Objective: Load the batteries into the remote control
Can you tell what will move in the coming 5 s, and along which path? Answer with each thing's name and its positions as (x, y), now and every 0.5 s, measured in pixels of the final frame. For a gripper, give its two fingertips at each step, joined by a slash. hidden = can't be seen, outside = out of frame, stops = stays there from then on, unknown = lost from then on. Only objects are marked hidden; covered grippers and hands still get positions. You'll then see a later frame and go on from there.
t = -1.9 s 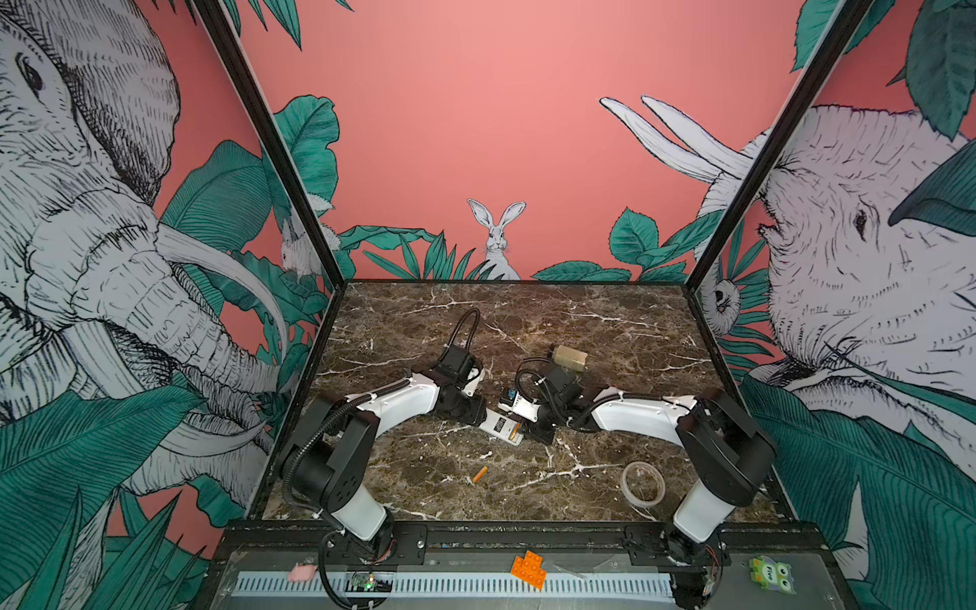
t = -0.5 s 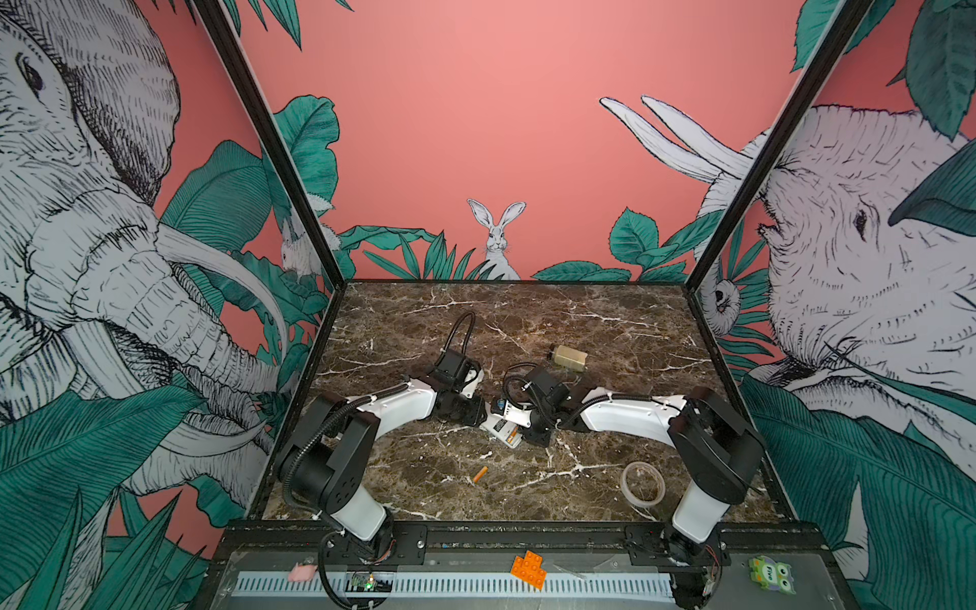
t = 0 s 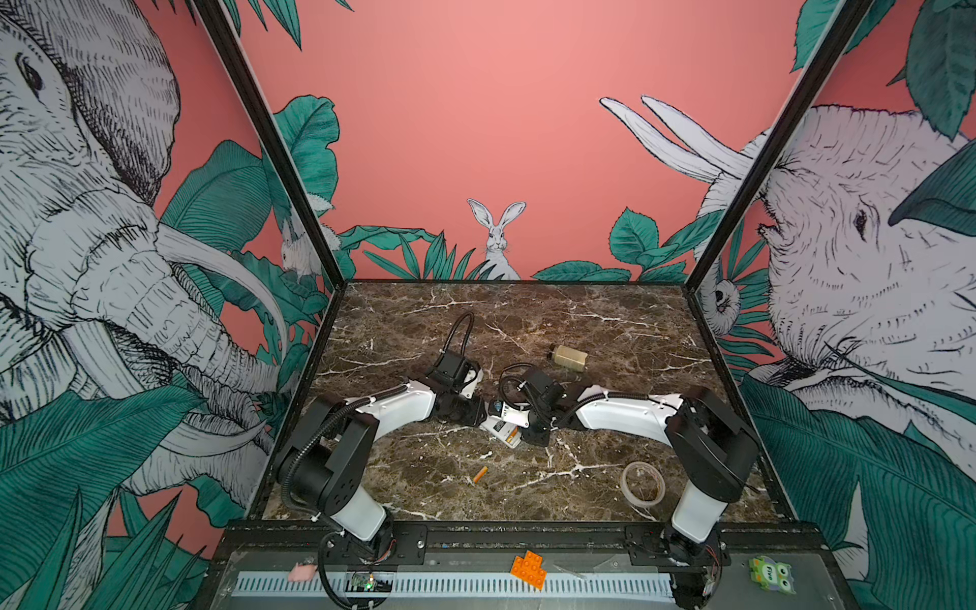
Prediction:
robot's left gripper: (472, 416)/(485, 418) (472, 416)/(485, 418) (472, 416)/(485, 418) (472, 416)/(484, 418) (469, 421)/(481, 422) (464, 414)/(478, 416) (463, 422)/(478, 424) (470, 446)/(485, 452) (470, 468)/(484, 475) (472, 475)/(480, 480) (476, 477)/(478, 478)
robot's right gripper: (518, 432)/(518, 431) (518, 432)/(518, 432) (516, 431)/(516, 430) (515, 431)/(515, 428) (514, 440)/(516, 433) (514, 435)/(518, 422) (509, 437)/(510, 434) (527, 428)/(534, 416) (530, 421)/(541, 407) stops

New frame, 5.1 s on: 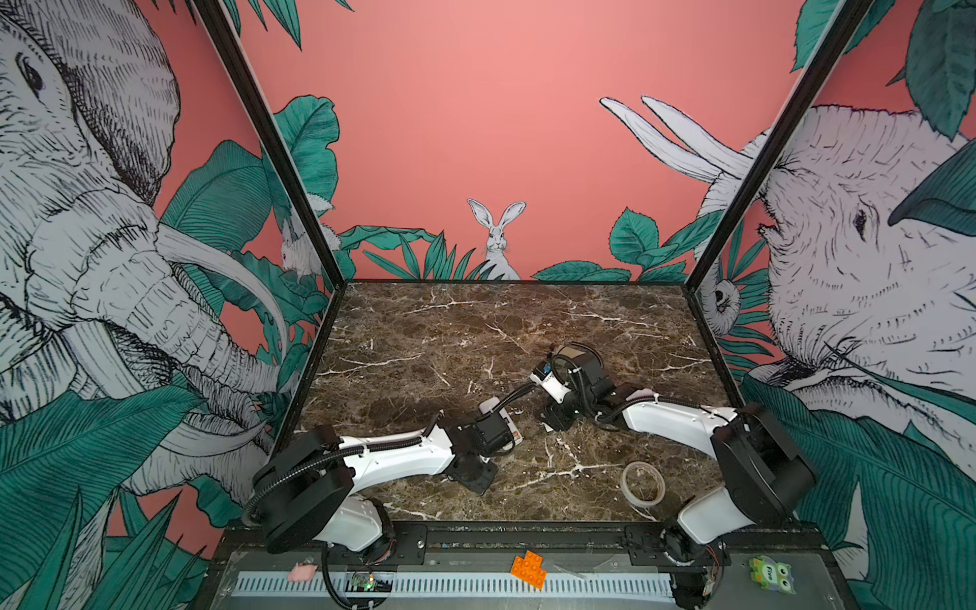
robot's left gripper: (475, 477)/(477, 478) (499, 443)/(501, 445) (506, 438)/(508, 440) (506, 443)/(507, 445) (505, 443)/(506, 445) (504, 442)/(506, 444) (506, 441)/(507, 443) (507, 441)/(508, 443) (506, 441)/(508, 443) (504, 439)/(509, 445) (501, 432)/(512, 443)

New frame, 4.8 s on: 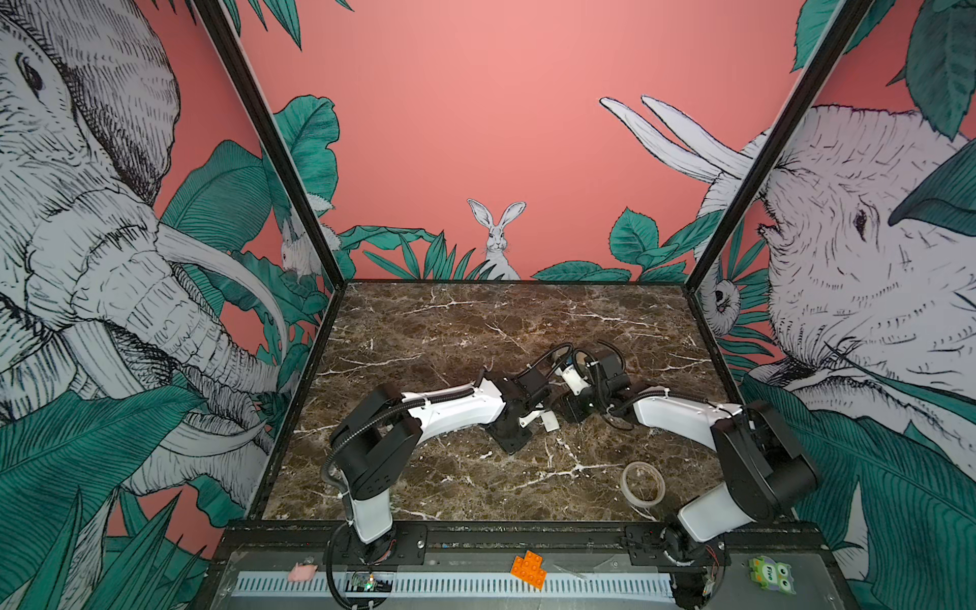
robot's left gripper: (504, 436)/(512, 446) (469, 414)/(490, 424) (471, 391)/(492, 397) (441, 392)/(463, 393) (435, 391)/(457, 390) (435, 399)/(458, 397) (434, 410)/(457, 408) (443, 414)/(465, 414) (452, 426)/(472, 427) (459, 432)/(477, 434) (460, 431)/(476, 433)
robot's right gripper: (551, 407)/(564, 398) (542, 412)/(560, 398) (511, 430)/(530, 412) (494, 418)/(512, 402) (482, 423)/(498, 407) (478, 435)/(492, 418) (480, 439)/(493, 421) (483, 447)/(496, 429) (490, 442)/(503, 421) (514, 446)/(523, 428) (513, 453)/(518, 441)

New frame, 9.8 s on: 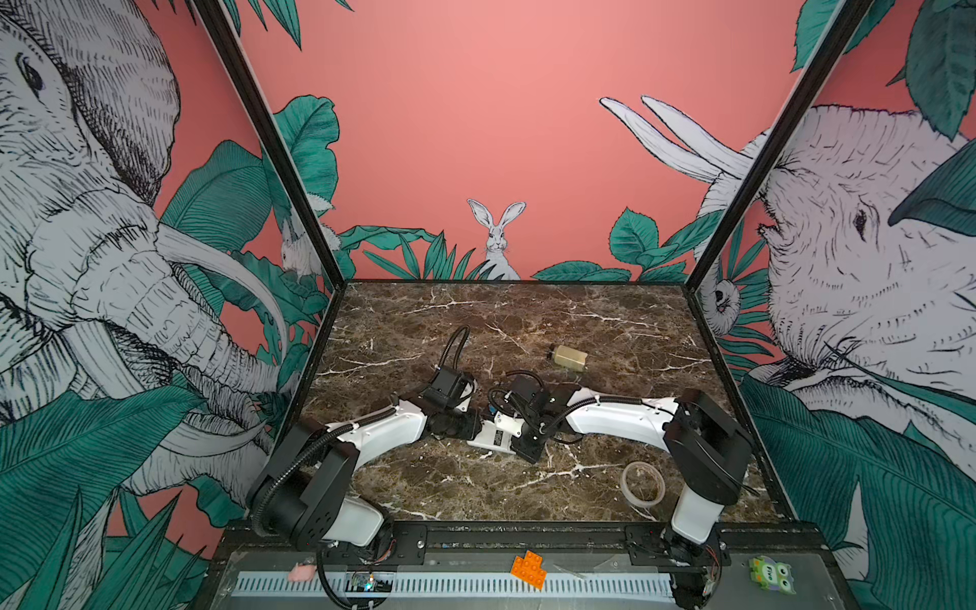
robot's right gripper: (516, 451)/(516, 451) (514, 444)/(514, 444) (514, 443)/(514, 443) (528, 433)/(538, 418) (539, 430)/(556, 413) (537, 432)/(555, 417) (535, 445)/(554, 430) (541, 438)/(559, 419) (540, 435)/(552, 410) stops

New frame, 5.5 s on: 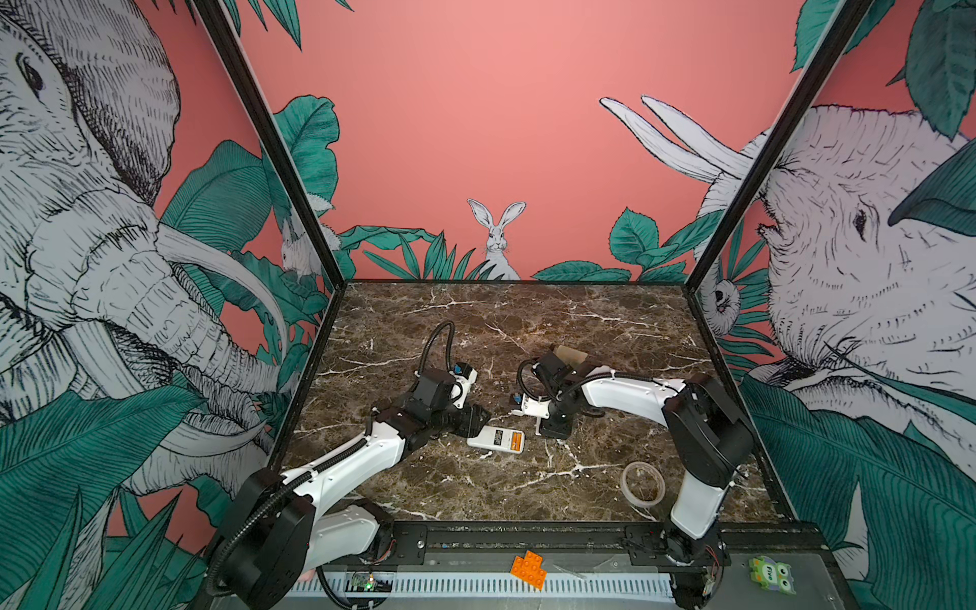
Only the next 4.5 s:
robot's left gripper: (471, 411)/(488, 416) (466, 413)/(484, 418) (451, 424)/(468, 427) (447, 429)/(462, 430) stops
robot's right gripper: (544, 438)/(547, 420) (541, 440)/(543, 425) (538, 444)/(541, 428) (525, 445)/(529, 430) (521, 447)/(525, 432) stops

